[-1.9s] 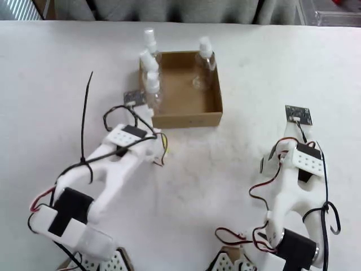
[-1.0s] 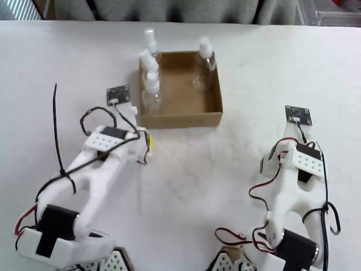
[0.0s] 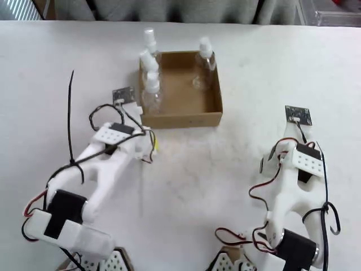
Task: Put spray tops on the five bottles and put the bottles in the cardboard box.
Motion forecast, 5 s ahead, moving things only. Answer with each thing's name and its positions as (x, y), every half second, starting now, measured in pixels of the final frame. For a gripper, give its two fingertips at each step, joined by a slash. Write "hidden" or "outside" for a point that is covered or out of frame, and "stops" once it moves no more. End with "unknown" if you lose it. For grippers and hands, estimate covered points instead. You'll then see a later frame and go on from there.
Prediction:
clear plastic bottle: hidden hidden hidden hidden (287, 89) (266, 97) (219, 111) (181, 131) (178, 134) (175, 136) (175, 136)
white spray top: hidden hidden hidden hidden (129, 132) (117, 129) (80, 97) (43, 60) (93, 53) (133, 48) (134, 50)
left gripper: (144, 141)/(152, 145) (138, 140)/(146, 143) (132, 138)/(139, 141) (129, 136)/(138, 138) (126, 134)/(136, 135) (114, 131)/(124, 131) (70, 97)/(83, 85) (34, 61)/(62, 49) (82, 51)/(110, 43) (121, 44)/(149, 40) (123, 45)/(151, 43)
right gripper: (272, 158)/(297, 163) (270, 146)/(296, 150) (268, 134)/(296, 137) (269, 110)/(298, 115) (269, 86)/(301, 94) (248, 88)/(280, 93) (201, 108)/(234, 104) (163, 132)/(194, 120) (160, 135)/(190, 123) (157, 138)/(187, 125) (157, 138)/(186, 125)

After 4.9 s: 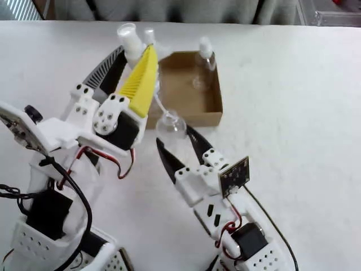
clear plastic bottle: (175, 136) (174, 138) (174, 138) (174, 139) (173, 139) (173, 139) (178, 138) (183, 136) (187, 134) (192, 131) (195, 129)
white spray top: (135, 50) (133, 48) (142, 63) (154, 90) (158, 103) (162, 109) (171, 107) (178, 105) (184, 103) (191, 100) (196, 98)
left gripper: (124, 45)/(152, 44) (121, 42)/(150, 41) (132, 60)/(158, 58) (145, 88)/(167, 88) (150, 102)/(171, 103) (154, 107)/(174, 109) (163, 114)/(192, 124) (167, 116)/(202, 130) (155, 128)/(191, 146) (156, 143)/(165, 148) (183, 178)/(185, 181)
right gripper: (157, 138)/(187, 125) (156, 139)/(185, 125) (156, 140)/(185, 125) (156, 140)/(184, 126) (156, 141)/(183, 126) (156, 141)/(183, 126) (160, 138)/(189, 126) (166, 135)/(196, 123) (171, 132)/(201, 121) (176, 128)/(206, 119) (180, 126)/(210, 118)

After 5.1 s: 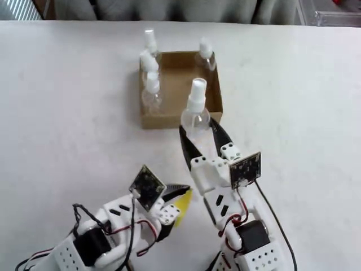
clear plastic bottle: (196, 128) (193, 128) (191, 129) (193, 128) (195, 129) (187, 126) (174, 122) (169, 124) (177, 122) (191, 106) (205, 91)
white spray top: (197, 98) (195, 98) (194, 99) (197, 98) (198, 98) (182, 94) (163, 88) (170, 99) (194, 110) (207, 95) (219, 81)
left gripper: (190, 186)/(191, 190) (183, 164)/(185, 167) (179, 150)/(181, 154) (178, 149)/(180, 152) (178, 147)/(180, 150) (173, 146)/(175, 149) (170, 146)/(173, 150) (174, 146)/(178, 148) (167, 144)/(170, 146) (143, 141)/(146, 143) (119, 139)/(121, 141)
right gripper: (180, 125)/(211, 117) (178, 126)/(208, 118) (176, 127)/(206, 121) (177, 128)/(208, 122) (179, 129)/(210, 123) (170, 126)/(201, 116) (156, 122)/(186, 108) (153, 126)/(184, 115) (165, 125)/(199, 118) (179, 108)/(211, 103) (194, 90)/(224, 88)

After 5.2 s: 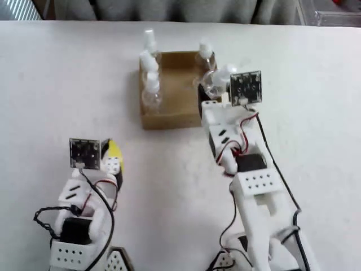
clear plastic bottle: (210, 85) (209, 83) (206, 87) (204, 90) (207, 96) stops
white spray top: (224, 75) (218, 72) (213, 73) (209, 75) (213, 73) stops
left gripper: (109, 138)/(112, 140) (105, 144)/(107, 145) (104, 145)/(107, 146) (104, 145)/(107, 146) (104, 145)/(107, 146) (104, 145)/(107, 146) (104, 145)/(107, 146) (104, 145)/(107, 146) (105, 147)/(107, 147) (105, 155)/(108, 156) (106, 163)/(109, 164)
right gripper: (200, 84)/(228, 82) (201, 82)/(226, 81) (198, 86)/(223, 84) (196, 90)/(221, 86) (201, 91)/(239, 85) (196, 89)/(236, 82) (196, 82)/(238, 74) (195, 75)/(239, 67) (200, 76)/(243, 67) (223, 103)/(252, 99) (247, 131)/(262, 130)

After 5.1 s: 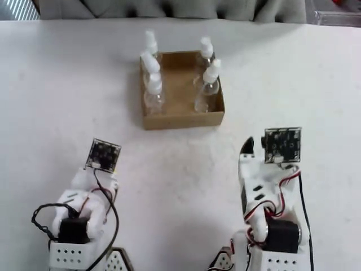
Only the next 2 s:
left gripper: (106, 165)/(109, 166) (101, 178)/(104, 179) (98, 186)/(102, 187) stops
right gripper: (252, 136)/(263, 137) (243, 165)/(253, 165) (237, 184)/(245, 184) (235, 189)/(243, 189) (235, 189)/(243, 189)

